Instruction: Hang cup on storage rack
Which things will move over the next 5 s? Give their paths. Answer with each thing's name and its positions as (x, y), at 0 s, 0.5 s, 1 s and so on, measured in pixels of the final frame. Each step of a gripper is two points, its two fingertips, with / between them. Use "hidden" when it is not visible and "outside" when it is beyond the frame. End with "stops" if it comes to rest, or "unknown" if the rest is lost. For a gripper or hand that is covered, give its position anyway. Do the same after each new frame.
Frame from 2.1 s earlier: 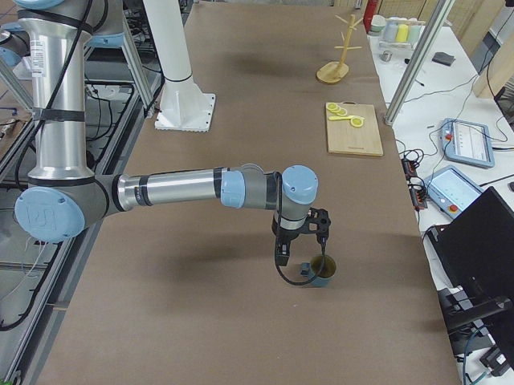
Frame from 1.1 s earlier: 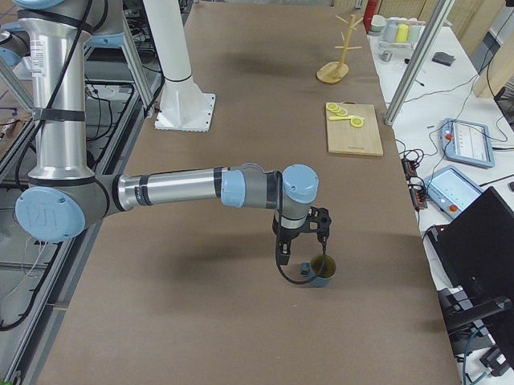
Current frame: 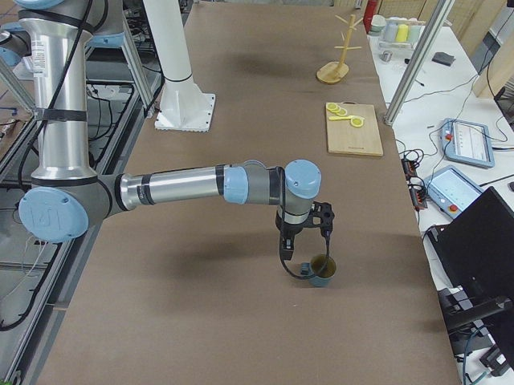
robot's right gripper: (285, 228)/(284, 255) (289, 223)/(290, 250) (296, 230)/(299, 257) (308, 244)/(313, 271) (328, 244)/(331, 272) (336, 243)/(337, 270) (327, 251)/(328, 278) (317, 259)/(316, 286) (324, 255)/(324, 282) (325, 260)/(324, 286) (324, 269)/(324, 280)

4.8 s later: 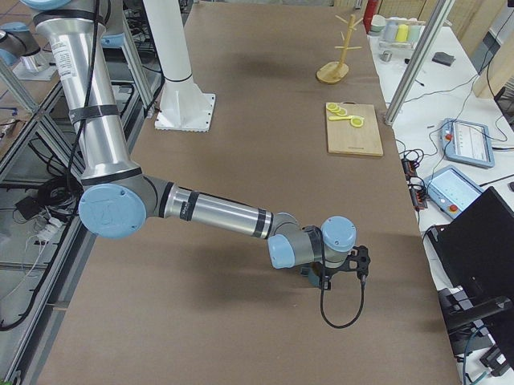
dark teal mug: (321, 271) (322, 271) (322, 270) hidden hidden hidden (328, 149) (306, 121) (301, 114) (297, 107) (293, 105)
robot's right gripper: (324, 266)/(323, 283) (326, 272)/(326, 278) (328, 272)/(328, 275) (335, 256)/(335, 257) (346, 222)/(345, 223) (344, 186)/(343, 187) (326, 151)/(325, 152) (302, 121)/(302, 122) (291, 111)/(290, 111) (289, 107)/(289, 108) (290, 102)/(289, 102)

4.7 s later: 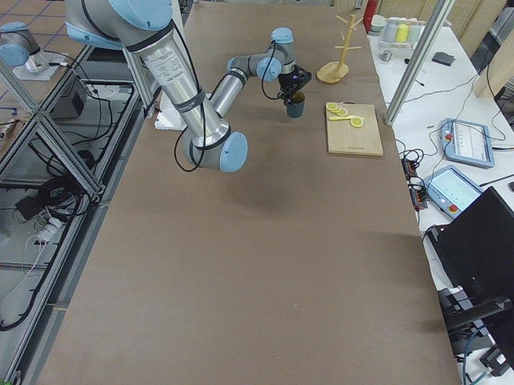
dark teal mug: (295, 104) (292, 105) (288, 106) (286, 107) stops
robot's left gripper: outside outside outside outside outside outside outside (311, 9)/(312, 13) (307, 38)/(306, 42) (298, 62)/(295, 66) (282, 79)/(276, 84)
robot's right gripper: (291, 104)/(290, 105) (288, 102)/(287, 102) (284, 104)/(283, 104) (282, 105)/(281, 106) (283, 104)/(278, 108) (290, 93)/(278, 104) (304, 94)/(291, 106) (328, 116)/(316, 130) (340, 136)/(330, 153) (342, 141)/(333, 159) (343, 140)/(334, 158)

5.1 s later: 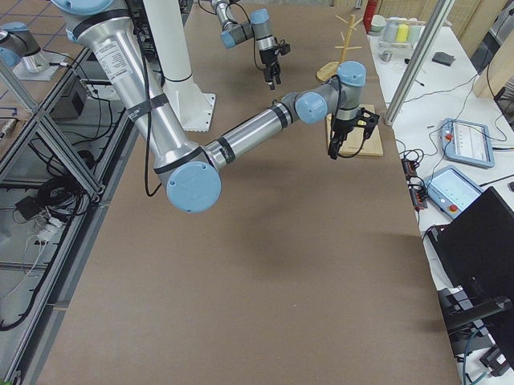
robot's left gripper: (278, 82)/(272, 88) (268, 90)/(261, 96) (266, 95)/(259, 102) (267, 97)/(259, 105) (267, 98)/(260, 106) (268, 102)/(261, 109) (268, 102)/(261, 110) (268, 103)/(262, 110) (269, 104)/(263, 109) (272, 104)/(266, 110) (275, 105)/(270, 110)

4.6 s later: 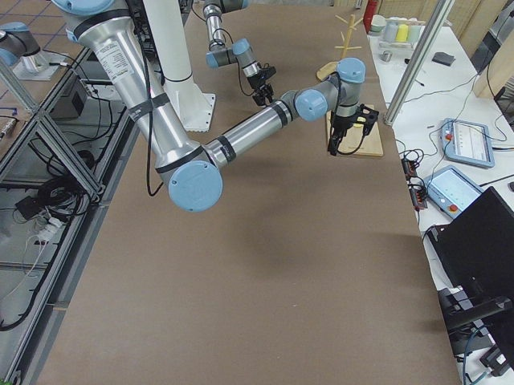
dark teal mug: (284, 109) (285, 108) (286, 107) (287, 107) (295, 98) (307, 82) (321, 62) (325, 50) (328, 39) (333, 34) (340, 31)
robot's left gripper: (272, 104)/(267, 110) (275, 105)/(271, 109) (274, 106)/(273, 108) (276, 104)/(274, 106) (282, 98)/(281, 99) (296, 84)/(295, 84) (309, 61)/(309, 61) (309, 48)/(310, 46) (316, 37)/(318, 35) (324, 34)/(326, 30) (331, 30)/(333, 26)

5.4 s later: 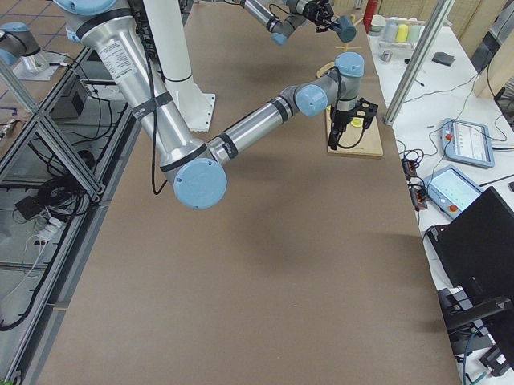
dark teal mug: (345, 29) (348, 30) (351, 31) (353, 32) (357, 32) (359, 31) (360, 30) (361, 29) (360, 30) stops
robot's left gripper: (334, 27)/(336, 23) (338, 27)/(340, 23) (341, 29)/(342, 25) (343, 29)/(345, 25) (347, 29)/(349, 25) (351, 30)/(352, 26) (353, 27)/(354, 23) (353, 27)/(355, 23) (352, 28)/(354, 23) (349, 28)/(351, 24) (346, 28)/(348, 24)

